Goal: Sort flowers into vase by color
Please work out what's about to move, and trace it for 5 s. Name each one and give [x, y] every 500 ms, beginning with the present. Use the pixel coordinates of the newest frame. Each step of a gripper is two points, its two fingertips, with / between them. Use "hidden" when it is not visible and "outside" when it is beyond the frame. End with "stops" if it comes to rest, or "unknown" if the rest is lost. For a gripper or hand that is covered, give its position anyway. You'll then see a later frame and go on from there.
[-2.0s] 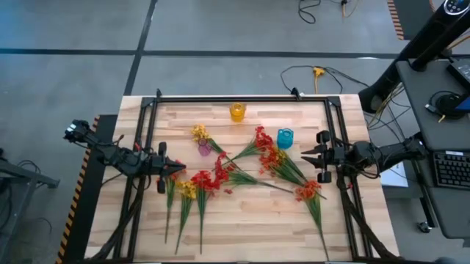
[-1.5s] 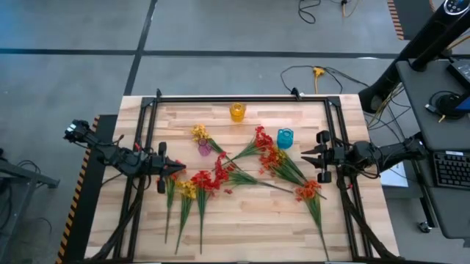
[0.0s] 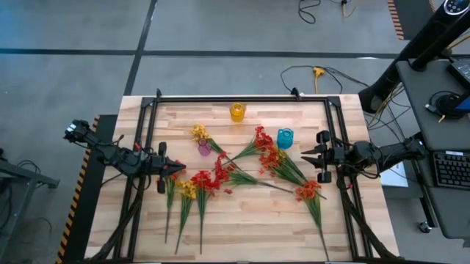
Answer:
robot's left gripper: [186, 167]/[186, 167] [186, 167]/[186, 167] [172, 151]/[172, 151] [169, 147]/[169, 147] [185, 160]/[185, 160] [192, 161]/[192, 161] [194, 166]/[194, 166] stops
robot's right gripper: [298, 159]/[298, 156] [298, 159]/[298, 156] [300, 152]/[300, 150] [303, 155]/[302, 153] [294, 157]/[294, 155] [283, 157]/[283, 155] [261, 160]/[261, 158] [246, 171]/[246, 168] [245, 173]/[245, 169] [245, 177]/[245, 163] [246, 181]/[247, 165]

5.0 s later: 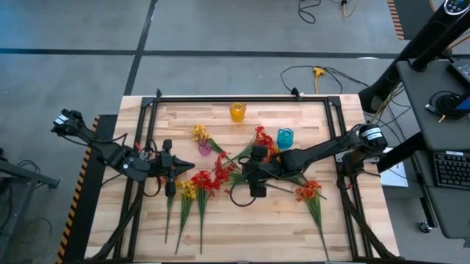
red flower bunch: [239, 176] [239, 176] [239, 176] [239, 176] [239, 176] [239, 176] [239, 174] [238, 174] [237, 165] [242, 149] [254, 136]
robot's right gripper: [246, 181]/[247, 165] [249, 182]/[250, 166] [251, 183]/[252, 167] [246, 184]/[248, 168] [243, 185]/[245, 169] [242, 187]/[244, 171] [242, 181]/[243, 171] [242, 177]/[242, 177] [241, 170]/[241, 170] [240, 151]/[240, 150] [247, 135]/[247, 134]

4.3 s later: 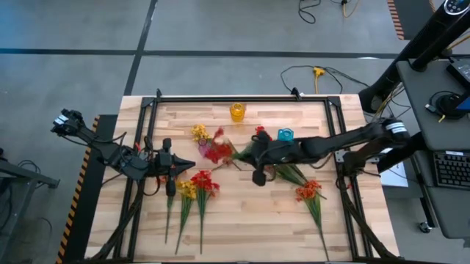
red flower bunch: [236, 156] [251, 139] [258, 131] [274, 116] [289, 101] [301, 89] [300, 92] [301, 92] [298, 95] [295, 98] [291, 102]
robot's right gripper: [239, 158]/[239, 157] [246, 139]/[246, 138] [250, 129]/[250, 128] [267, 126]/[267, 125] [279, 104]/[279, 103] [295, 94]/[296, 94] [294, 97]/[294, 97] [294, 96]/[294, 96] [293, 97]/[295, 96] [289, 100]/[293, 97] [286, 103]/[292, 98]

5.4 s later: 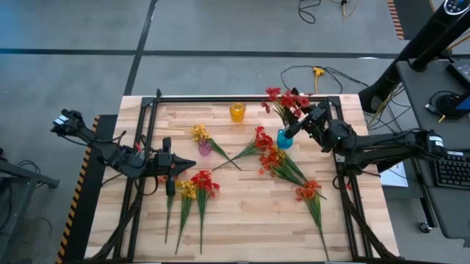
robot's left gripper: [196, 163]/[196, 163] [196, 163]/[196, 163] [196, 163]/[196, 163] [196, 163]/[196, 163] [198, 166]/[198, 166] [214, 186]/[214, 186] [212, 215]/[212, 215] [195, 231]/[195, 231] [190, 213]/[190, 213] [192, 195]/[192, 195] [201, 191]/[201, 191]
robot's right gripper: [284, 106]/[292, 99] [288, 109]/[299, 102] [296, 113]/[306, 107] [296, 120]/[306, 114] [300, 144]/[307, 138] [301, 166]/[306, 157] [306, 180]/[309, 170] [303, 180]/[306, 170] [296, 171]/[301, 161] [298, 166]/[303, 157] [298, 167]/[303, 157]

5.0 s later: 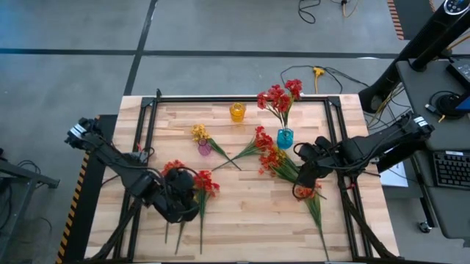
yellow flower bunch: [185, 206] [185, 206] [185, 206] [185, 206] [185, 206] [185, 206] [186, 203] [189, 183] [193, 160] [211, 145] [199, 129]
robot's left gripper: [200, 191]/[200, 191] [203, 197]/[203, 197] [195, 211]/[195, 212] [184, 212]/[193, 218] [180, 212]/[190, 218] [182, 210]/[188, 213] [185, 212]/[185, 212] [182, 209]/[182, 209] [199, 161]/[199, 161] [219, 141]/[219, 141] [206, 126]/[206, 127]
robot's right gripper: [298, 167]/[303, 157] [299, 169]/[303, 160] [299, 170]/[303, 161] [299, 169]/[303, 159] [298, 168]/[301, 158] [297, 168]/[301, 158] [297, 167]/[301, 157] [297, 167]/[301, 157] [294, 164]/[298, 154] [290, 164]/[293, 154] [289, 164]/[293, 154]

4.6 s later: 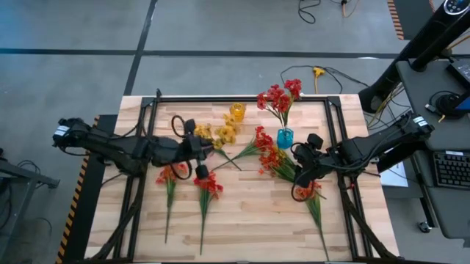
yellow flower bunch: [215, 143] [195, 125] [195, 122] [195, 122] [197, 127] stops
robot's left gripper: [222, 142]/[222, 142] [205, 127]/[205, 127] [200, 124]/[200, 124] [200, 125]/[201, 126] [199, 127]/[202, 131] [192, 134]/[198, 143] [187, 156]/[190, 166] [186, 178]/[187, 191] [187, 184]/[188, 197] [189, 181]/[190, 193] [189, 190]/[189, 204]
robot's right gripper: [290, 164]/[293, 154] [288, 165]/[292, 154] [287, 163]/[291, 153] [287, 164]/[291, 153] [286, 163]/[291, 154] [286, 163]/[291, 154] [287, 168]/[292, 160] [286, 184]/[292, 177] [295, 199]/[302, 191] [308, 209]/[318, 202] [310, 215]/[323, 208]

